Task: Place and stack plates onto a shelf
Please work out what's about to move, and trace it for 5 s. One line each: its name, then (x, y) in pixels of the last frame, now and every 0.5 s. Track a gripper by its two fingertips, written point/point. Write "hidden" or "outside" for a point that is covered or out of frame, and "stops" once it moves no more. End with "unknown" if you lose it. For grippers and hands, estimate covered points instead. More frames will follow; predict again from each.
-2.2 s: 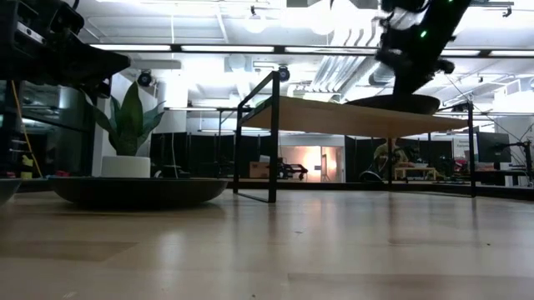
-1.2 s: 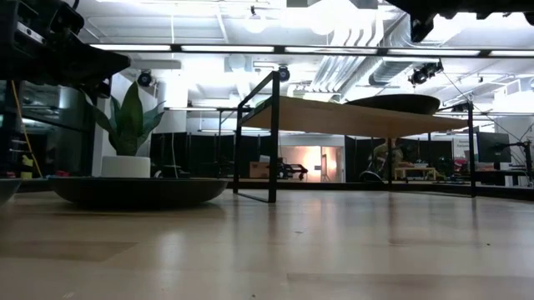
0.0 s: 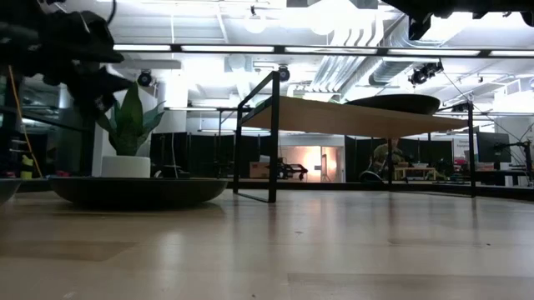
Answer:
dark plate: (392, 106) (392, 106) (392, 106) (392, 106) (392, 106) (392, 106) (392, 106) (392, 106) (392, 106) (386, 105) (380, 105)
dark plate: (138, 192) (138, 192) (138, 192) (137, 192) (144, 183) (202, 134) (260, 85) (318, 50) (358, 69) (370, 90) (371, 99)
robot's left gripper: (130, 86)/(121, 64) (105, 128)/(109, 119) (91, 168)/(98, 166) (95, 187)/(102, 187) (113, 176)/(113, 176) (149, 63)/(149, 62) (229, 2)/(229, 2) (288, 52)/(288, 52) (328, 80)/(328, 80) (333, 80)/(334, 79) (331, 81)/(336, 77)
robot's right gripper: outside outside outside outside (376, 1)/(376, 1) (376, 0)/(376, 0) outside outside outside outside outside

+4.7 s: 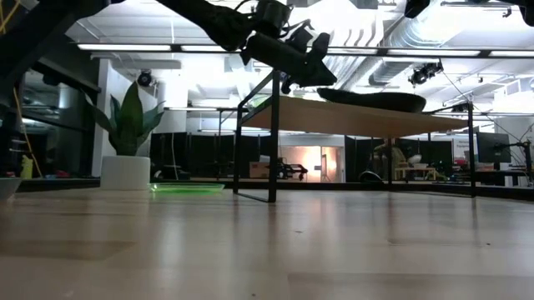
dark plate: (370, 100) (372, 98) (373, 98) (372, 100) (371, 99) (371, 100) (374, 103) (384, 103) stops
robot's left gripper: (332, 81)/(335, 79) (320, 51)/(325, 44) (274, 27)/(274, 27) (240, 15)/(240, 15) (239, 12)/(239, 12) (238, 14)/(238, 14) (237, 44)/(237, 44) stops
robot's right gripper: outside outside (368, 47)/(368, 47) (356, 86)/(356, 86) (353, 59)/(353, 59) (363, 98)/(363, 98) (362, 115)/(362, 115) (365, 101)/(365, 101) (300, 70)/(300, 70) (297, 103)/(297, 103) (308, 110)/(308, 110)

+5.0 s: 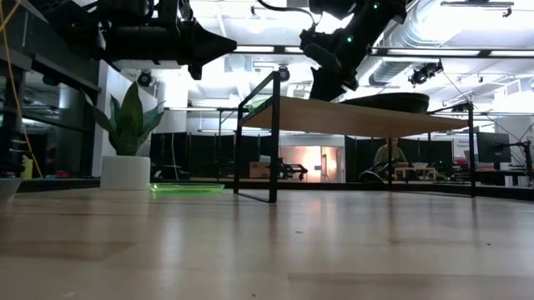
translucent green plate: (187, 187) (187, 187) (187, 187) (187, 187) (186, 187) (184, 183) (184, 150) (198, 77) (261, 88) (296, 97) (291, 103)
robot's left gripper: (236, 46)/(236, 46) (227, 88)/(227, 88) (196, 141)/(193, 139) (179, 162)/(175, 169) (179, 184)/(179, 193) (176, 190)/(176, 190) (175, 137)/(175, 137) (197, 28)/(197, 28) (272, 54)/(272, 54) (288, 79)/(288, 79) (287, 80)/(287, 82)
robot's right gripper: (308, 110)/(308, 110) (345, 59)/(345, 59) (360, 63)/(360, 63) (356, 64)/(356, 64) (356, 65)/(356, 65) (356, 65)/(356, 65) (356, 65)/(356, 65) (353, 58)/(353, 58) stops

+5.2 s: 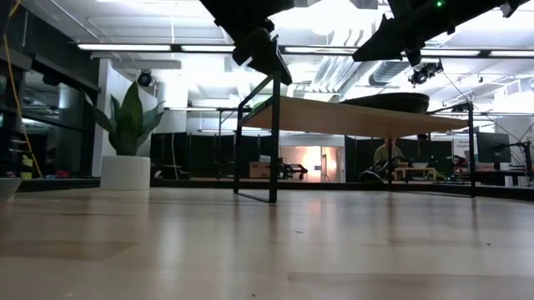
dark plate: (3, 191) (3, 191) (3, 191) (3, 191) (3, 191) (19, 194) (73, 203) (53, 201) (49, 200) (73, 173) (134, 104)
robot's left gripper: (287, 78)/(286, 81) (271, 20)/(271, 14) (244, 22)/(244, 16) (244, 25)/(243, 19) (62, 64)/(37, 36) outside (135, 211)/(131, 213) (98, 135)/(93, 133) (78, 175)/(67, 174) (83, 185)/(76, 184) (100, 168)/(100, 168)
robot's right gripper: (354, 57)/(354, 57) (351, 54)/(351, 54) (351, 46)/(351, 46) (351, 46)/(351, 46) (351, 46)/(351, 46) (351, 46)/(351, 46) (351, 47)/(351, 47) stops

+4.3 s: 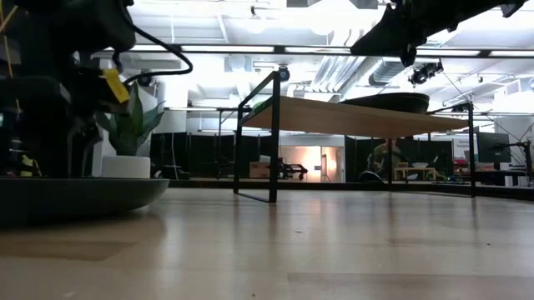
dark plate: (48, 200) (110, 132) (171, 63) (239, 14) (319, 38) (338, 54) (357, 70) (370, 85) (373, 99) stops
robot's left gripper: (75, 187)/(63, 185) (88, 184)/(87, 183) (149, 84)/(149, 84) (220, 16)/(220, 16) (296, 51)/(296, 51) (334, 62)/(334, 62) (333, 79)/(333, 79) (333, 81)/(335, 80) (315, 50)/(318, 42) (280, 50)/(276, 37) outside
robot's right gripper: (352, 51)/(352, 51) (352, 51)/(352, 51) (352, 51)/(352, 51) outside outside outside outside outside outside outside outside

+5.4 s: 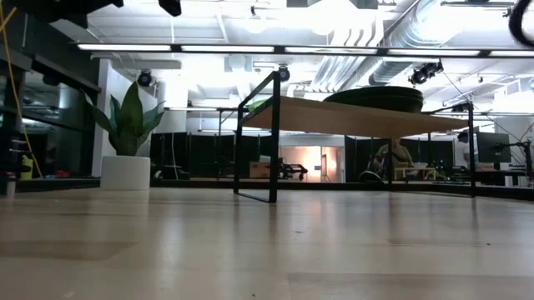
translucent green plate: hidden (526, 227) (506, 225) (487, 224) (471, 224) (464, 223) (444, 177) (409, 3) (305, 1) (300, 71) (293, 91)
robot's right gripper: outside outside (433, 152)/(433, 152) (482, 152)/(482, 152) (475, 192)/(481, 212) (484, 227)/(487, 237) (458, 182)/(458, 182) (380, 41)/(380, 41) (286, 2)/(286, 2) (323, 52)/(323, 52) (314, 76)/(314, 76)

